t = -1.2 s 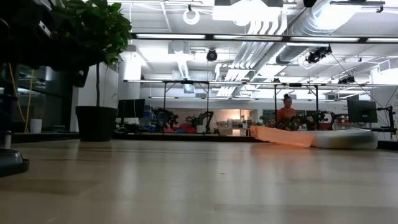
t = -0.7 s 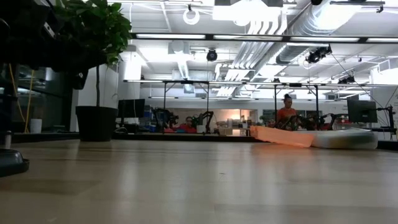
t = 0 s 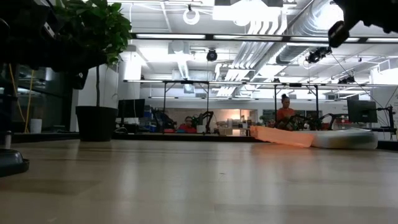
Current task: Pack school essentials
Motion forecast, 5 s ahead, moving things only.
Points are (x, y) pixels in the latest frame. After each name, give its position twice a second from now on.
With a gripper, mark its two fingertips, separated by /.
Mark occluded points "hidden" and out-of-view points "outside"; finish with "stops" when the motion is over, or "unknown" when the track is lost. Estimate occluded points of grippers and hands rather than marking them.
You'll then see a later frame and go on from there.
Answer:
robot's left gripper: (109, 51)/(109, 51) (109, 51)/(109, 51) (109, 51)/(109, 51) (109, 51)/(109, 51) (109, 51)/(109, 51) (109, 51)/(109, 51) (109, 51)/(109, 51) (109, 50)/(109, 50) (107, 46)/(107, 46) (83, 16)/(83, 16) (84, 23)/(84, 23)
robot's right gripper: outside (330, 7)/(330, 7) (324, 47)/(324, 47) (321, 52)/(321, 52) stops

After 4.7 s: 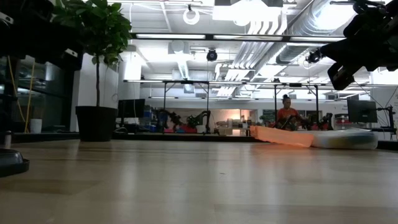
robot's right gripper: (321, 52)/(321, 52) (321, 52)/(321, 52) (321, 52)/(321, 52) (321, 49)/(321, 49) (308, 58)/(308, 58) (308, 59)/(308, 59) (307, 62)/(307, 62) stops

